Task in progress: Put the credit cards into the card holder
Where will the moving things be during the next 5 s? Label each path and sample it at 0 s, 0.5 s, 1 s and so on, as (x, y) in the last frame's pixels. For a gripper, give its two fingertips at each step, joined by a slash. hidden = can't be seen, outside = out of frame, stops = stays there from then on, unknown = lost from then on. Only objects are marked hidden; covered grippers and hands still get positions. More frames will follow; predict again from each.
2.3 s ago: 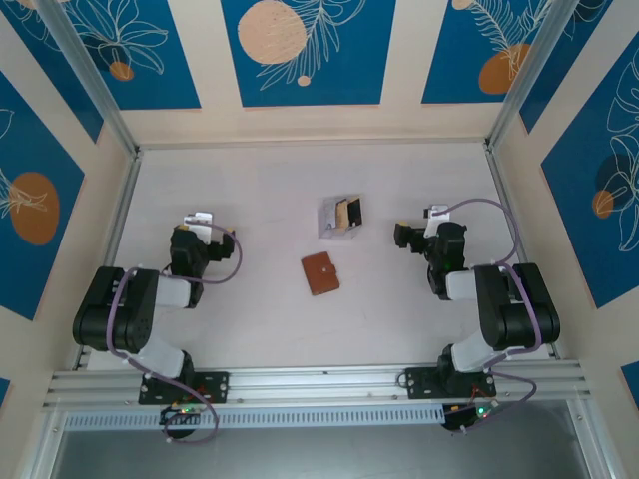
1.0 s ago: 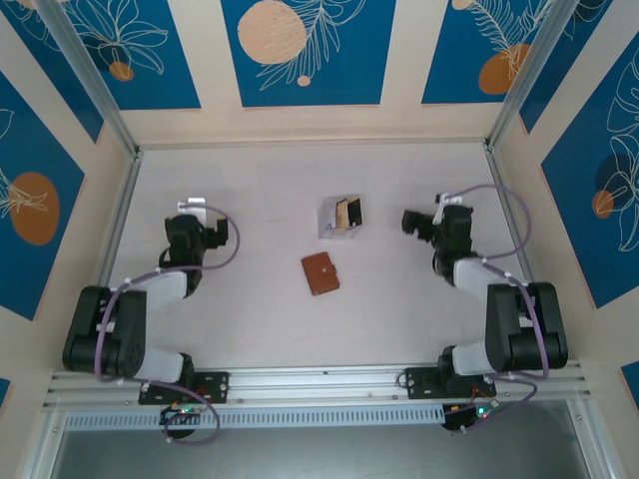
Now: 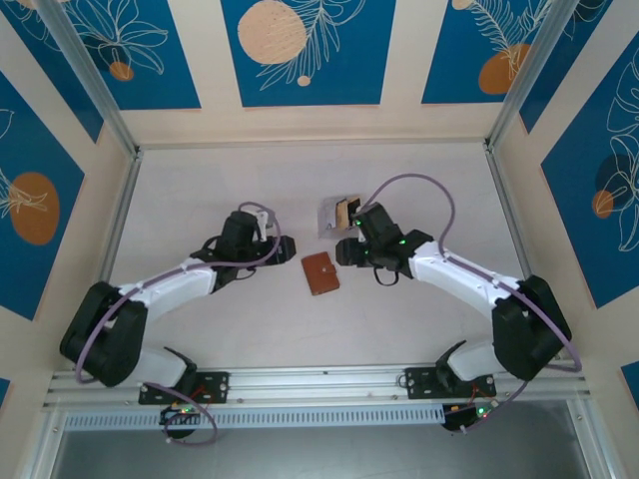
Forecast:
brown leather card holder: (321, 273) (321, 273) (321, 273) (321, 273) (324, 277) (330, 284) (332, 286) (332, 287) (331, 287) (329, 287) (342, 287)
robot's left gripper: (282, 247)/(294, 245) (302, 261)/(307, 260) (302, 270)/(307, 269) (302, 270)/(308, 269) (304, 270)/(309, 269) (315, 275)/(320, 276) (316, 277)/(322, 278) (315, 278)/(320, 279) (314, 279)/(319, 279) (314, 279)/(320, 280) (312, 282)/(325, 283)
robot's right gripper: (343, 252)/(362, 252) (318, 264)/(330, 261) (320, 269)/(332, 265) (325, 266)/(325, 266) (334, 264)/(335, 263) (352, 277)/(362, 279) (344, 264)/(345, 265) (343, 277)/(344, 277) (354, 282)/(354, 283) (346, 283)/(350, 284) (330, 274)/(340, 276)

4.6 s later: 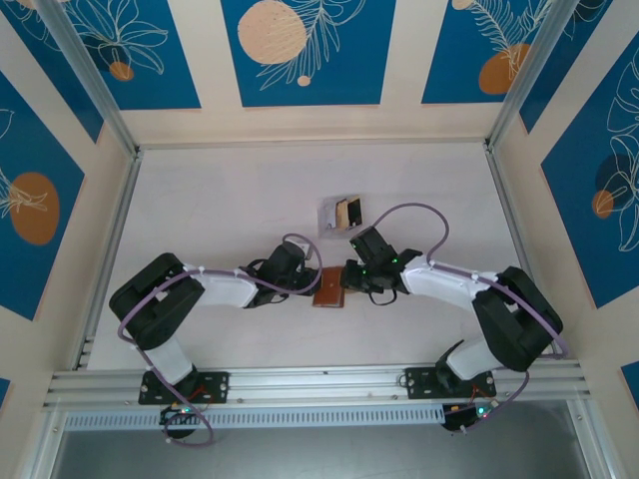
brown leather card holder: (329, 287) (345, 287) (334, 287) (329, 291) (330, 292) stops
robot's left gripper: (313, 279)/(320, 280) (309, 284)/(324, 285) (283, 295)/(306, 292) (267, 296)/(292, 292) (279, 296)/(296, 295) (281, 295)/(293, 296) (288, 279)/(308, 281) (292, 289)/(307, 290) stops
robot's right gripper: (344, 281)/(350, 282) (329, 275)/(339, 277) (319, 282)/(329, 283) (307, 287)/(328, 286) (310, 285)/(330, 285) (326, 284)/(346, 285) (323, 289)/(339, 288) (321, 289)/(339, 288) (326, 285)/(344, 285) (329, 271)/(345, 268) (333, 279)/(348, 275)

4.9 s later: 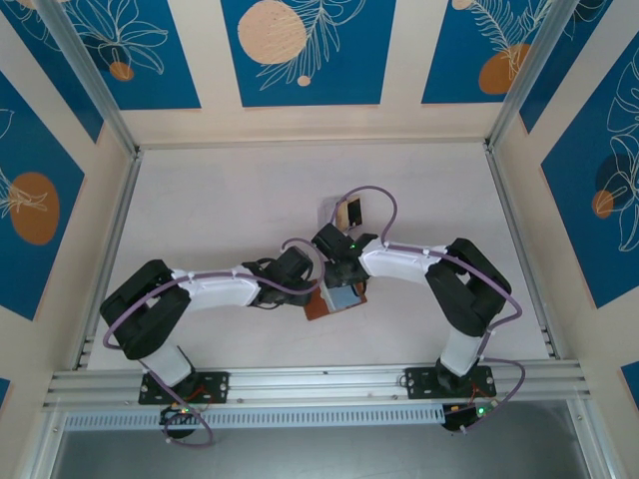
robot's left gripper: (292, 290)/(305, 292) (292, 289)/(305, 292) (293, 290)/(306, 292) (291, 290)/(306, 293) (283, 294)/(300, 296) (284, 295)/(299, 297) (282, 294)/(302, 296) (278, 294)/(303, 294) (268, 293)/(296, 298) (276, 302)/(301, 309) (289, 297)/(311, 304)
robot's right gripper: (333, 278)/(349, 274) (333, 279)/(343, 277) (327, 284)/(334, 282) (317, 289)/(335, 289) (308, 290)/(329, 292) (303, 287)/(324, 290) (303, 286)/(324, 290) (302, 283)/(323, 288) (282, 279)/(301, 284) (279, 269)/(297, 275) (281, 270)/(299, 277)

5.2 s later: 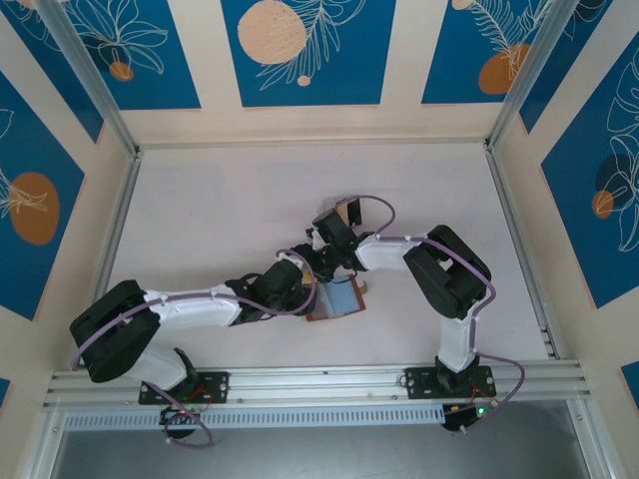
robot's left gripper: (293, 293)/(312, 298) (298, 286)/(314, 290) (294, 294)/(311, 297) (281, 303)/(302, 307) (281, 318)/(305, 323) (301, 324)/(315, 325) (296, 316)/(307, 317) stops
robot's right gripper: (283, 269)/(301, 276) (286, 266)/(304, 274) (285, 255)/(303, 264) (291, 237)/(311, 243) (326, 215)/(346, 220) (331, 223)/(350, 227) (335, 215)/(349, 217) (322, 211)/(333, 211) (326, 214)/(337, 213) stops

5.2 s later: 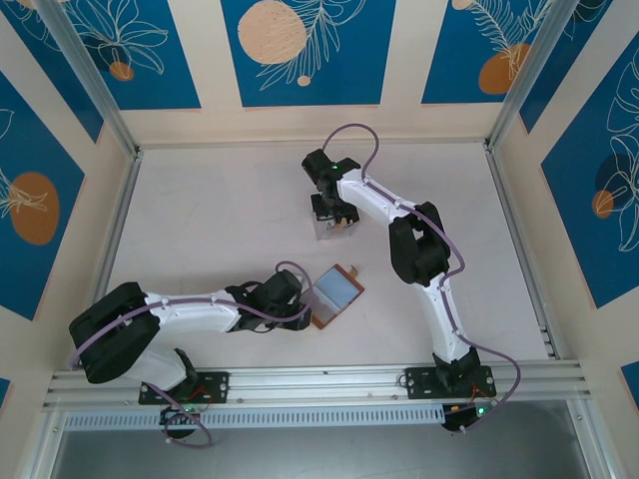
white patterned credit card: (327, 218) (329, 217) (331, 213) (336, 227) (335, 242) (333, 255) (333, 267) (335, 273) (336, 276) (335, 278) (336, 283)
robot's left gripper: (295, 314)/(306, 316) (294, 314)/(306, 316) (292, 312)/(303, 314) (283, 306)/(294, 309) (294, 303)/(307, 304) (303, 311)/(313, 309) (308, 308)/(311, 307) (307, 301)/(309, 301) stops
robot's right gripper: (329, 216)/(333, 215) (329, 214)/(330, 214) (328, 209)/(329, 209) (336, 211)/(336, 211) (338, 259)/(339, 259) (335, 262)/(336, 262) (336, 266)/(337, 266) (341, 274)/(342, 274) (341, 273)/(342, 273) (342, 278)/(342, 278) (345, 286)/(345, 286)

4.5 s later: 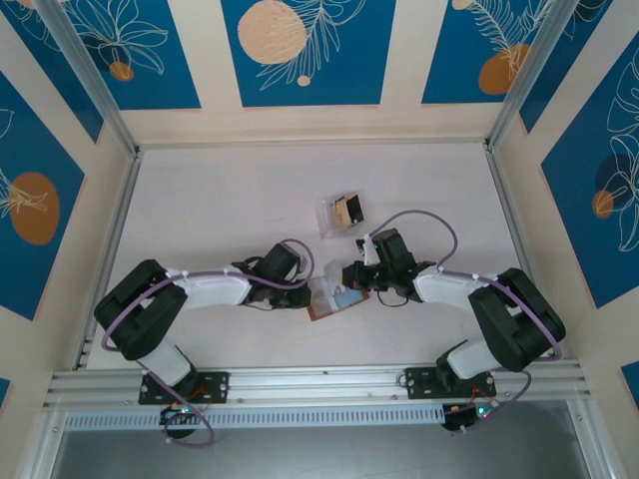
white patterned credit card: (335, 278) (336, 283) (336, 288) (336, 291) (332, 293) (326, 293) (320, 293) stops
robot's right gripper: (342, 278)/(342, 278) (345, 286)/(345, 286) (344, 290)/(345, 290) (341, 290)/(342, 290) (339, 294)/(340, 295) (331, 295)/(331, 296) (323, 294)/(324, 295) (326, 288)/(335, 288) (334, 279)/(347, 277) (337, 282)/(347, 279) (340, 281)/(341, 280)

